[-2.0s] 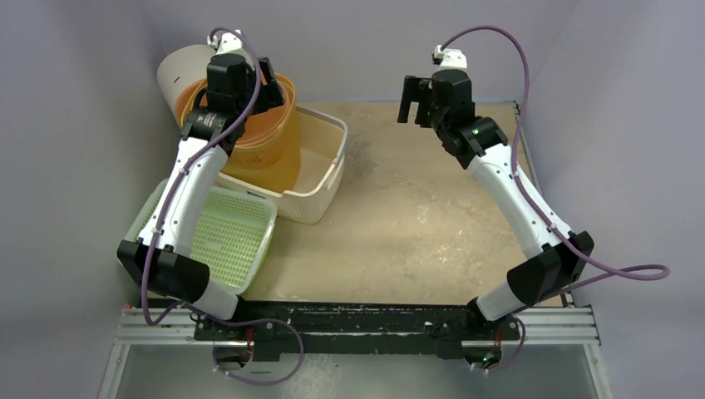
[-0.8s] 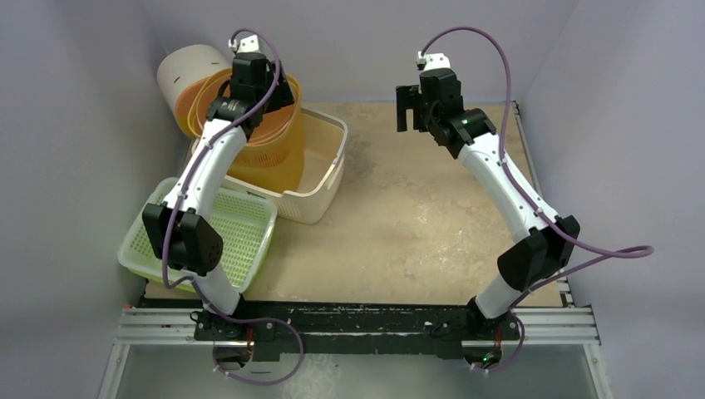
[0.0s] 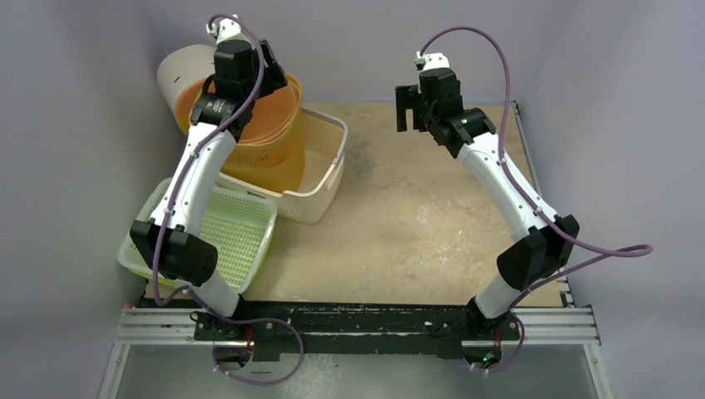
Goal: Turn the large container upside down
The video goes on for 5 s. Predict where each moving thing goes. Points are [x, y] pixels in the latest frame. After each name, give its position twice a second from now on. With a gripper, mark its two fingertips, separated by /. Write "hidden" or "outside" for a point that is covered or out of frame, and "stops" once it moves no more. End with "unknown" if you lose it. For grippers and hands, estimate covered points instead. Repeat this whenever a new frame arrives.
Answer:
orange round bucket: [256, 131] [256, 130] [253, 129] [251, 129] [246, 128] [240, 127] [215, 115] [178, 72] [218, 45] [317, 44] [390, 101]
yellow slatted bin: [256, 134] [256, 134] [253, 133] [251, 133] [246, 132] [239, 131] [239, 133] [239, 129] [239, 129] [238, 127] [237, 123]
large cream perforated basket: [275, 162] [275, 162] [275, 162] [275, 162] [274, 161] [269, 159] [262, 155] stops
robot's left gripper: [259, 80]/[282, 70] [271, 92]/[293, 83] [276, 91]/[289, 86] [277, 92]/[287, 89] [280, 93]/[287, 91] [276, 93]/[278, 92] [232, 71]/[234, 70] [180, 24]/[182, 22] outside outside [396, 60]/[397, 59]
robot's right gripper: [403, 118]/[439, 114] [403, 117]/[438, 113] [403, 118]/[438, 114] [403, 118]/[439, 114] [405, 121]/[440, 116] [407, 122]/[443, 118] [413, 114]/[449, 111] [436, 92]/[473, 95] [479, 56]/[518, 68] [494, 62]/[532, 77] [510, 62]/[549, 79]

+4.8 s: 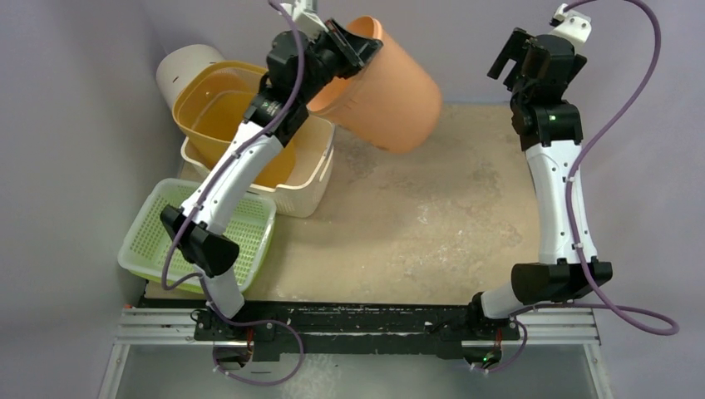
orange round bucket: [379, 88] [415, 129] [458, 155] [478, 174] [463, 173] [455, 162] [458, 163] [449, 170] [456, 179] [494, 198] [501, 200]
robot's left gripper: [378, 42]/[380, 41] [425, 89]/[427, 89] [463, 119]/[464, 118] [456, 133]/[456, 132] [426, 138]/[425, 137] [405, 135]/[405, 134] [404, 160]/[404, 156] [394, 176]/[402, 167] [401, 176]/[413, 169] [438, 202]/[451, 198] [434, 208]/[450, 206]
robot's right gripper: [507, 60]/[545, 77] [518, 66]/[556, 85] [524, 67]/[562, 86] [524, 70]/[561, 89] [522, 72]/[559, 91] [516, 73]/[552, 91] [512, 77]/[548, 94] [506, 84]/[542, 99] [501, 86]/[536, 101] [509, 62]/[546, 78] [480, 78]/[515, 90]

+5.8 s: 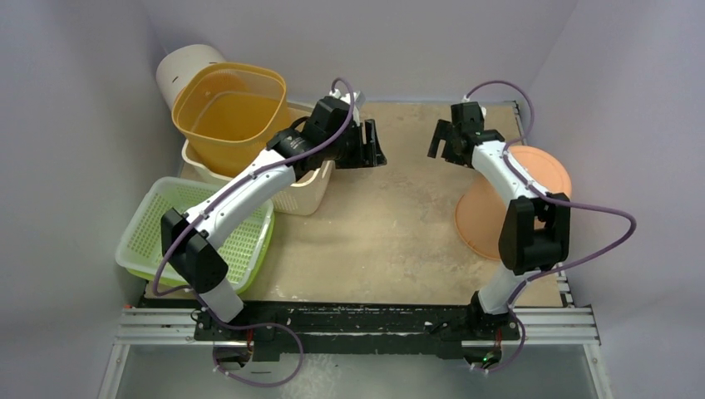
orange round bucket: [512, 203] [534, 219] [556, 234] stops
yellow slatted bin: [233, 123] [233, 123] [233, 123] [234, 123] [234, 124] [229, 126] [232, 123] [271, 76] [383, 90] [449, 121] [483, 120]
robot's left gripper: [365, 162]/[385, 161] [362, 164]/[382, 163] [354, 158]/[375, 158] [301, 91]/[326, 89] [264, 103]/[289, 102] [273, 111]/[277, 111] [272, 97]/[273, 96] [273, 27]/[275, 26] [365, 58]/[366, 57] [428, 94]/[429, 93] [433, 96]/[433, 95]
robot's right gripper: [436, 155]/[466, 164] [464, 191]/[492, 206] [470, 182]/[500, 198] [424, 112]/[457, 119] [422, 113]/[455, 118] [430, 111]/[464, 116] [449, 95]/[485, 103] [487, 60]/[522, 76] [512, 40]/[546, 61] [532, 50]/[570, 72] [535, 56]/[573, 77]

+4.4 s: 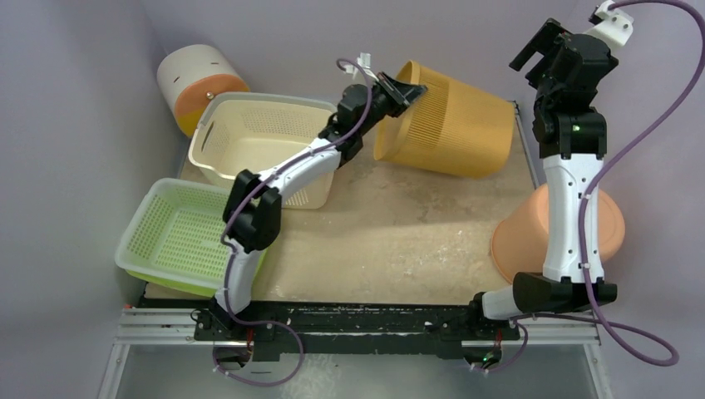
yellow slatted bin: [445, 121] [480, 120] [478, 129] [466, 128] [463, 132] [457, 141] [456, 141] [470, 136] [489, 128] [491, 126] [494, 124]
robot's left gripper: [424, 87]/[425, 86] [433, 100]/[433, 98] [422, 118]/[422, 117] [407, 124]/[407, 123] [401, 158]/[403, 148] [392, 164]/[402, 155] [388, 174]/[401, 169] [421, 169]/[435, 166] [416, 161]/[433, 159] [349, 91]/[374, 91] [312, 130]/[338, 131]
robot's right gripper: [530, 48]/[567, 71] [535, 56]/[573, 77] [528, 57]/[566, 77] [519, 62]/[556, 81] [513, 65]/[550, 83] [505, 71]/[542, 86] [473, 93]/[507, 103] [480, 64]/[517, 74] [448, 99]/[481, 106] [440, 141]/[472, 153] [449, 138]/[477, 155]

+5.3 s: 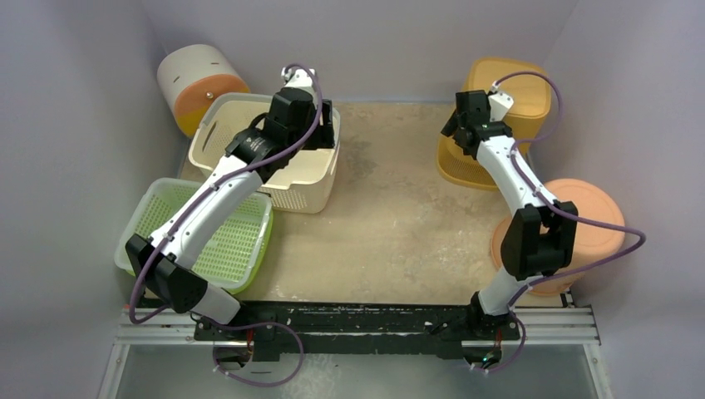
yellow slatted bin: [495, 123] [517, 110] stops
large cream perforated basket: [266, 151] [266, 151] [266, 151] [266, 151] [268, 151] [323, 139] [338, 113] [398, 96] [410, 101] [398, 108] [397, 113]
robot's left gripper: [306, 131]/[332, 132] [306, 140]/[332, 141] [312, 145]/[336, 146] [327, 155]/[345, 157] [336, 154]/[339, 155] [380, 137]/[384, 138] [382, 94]/[386, 92] [396, 50]/[397, 47] [379, 71]/[377, 69] [345, 105]/[342, 103] [342, 123]/[341, 115]
robot's right gripper: [457, 133]/[484, 151] [482, 118]/[510, 133] [476, 118]/[505, 131] [467, 115]/[499, 128] [469, 118]/[501, 132] [481, 117]/[514, 132] [505, 105]/[538, 123] [516, 97]/[550, 118] stops

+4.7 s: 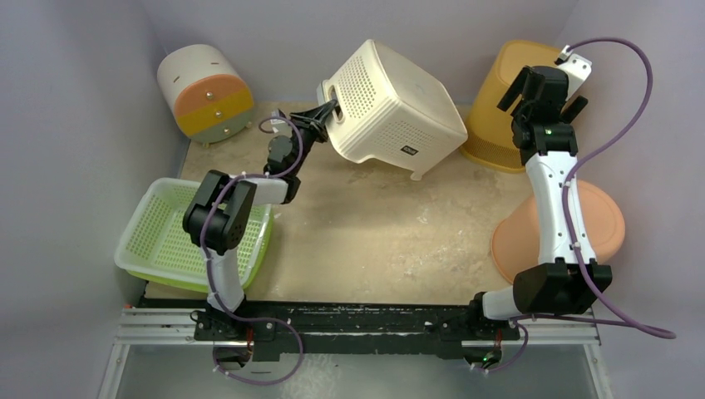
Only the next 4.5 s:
large cream perforated basket: [393, 109] [400, 117] [399, 124] [397, 130] [389, 128] [375, 125] [389, 129] [402, 129] [409, 128] [408, 128]
robot's left gripper: [341, 109]/[338, 104] [338, 128]/[339, 120] [331, 145]/[336, 137] [332, 162]/[339, 156] [320, 164]/[329, 154] [310, 157]/[317, 145] [308, 125]/[312, 112] [325, 126]/[331, 115] [340, 125]/[347, 114] [289, 129]/[299, 123]
robot's right gripper: [517, 99]/[551, 119] [515, 99]/[550, 119] [513, 100]/[547, 119] [510, 104]/[544, 123] [510, 105]/[544, 123] [509, 105]/[543, 123] [508, 105]/[542, 123] [510, 101]/[545, 119] [510, 96]/[546, 113] [481, 110]/[515, 122]

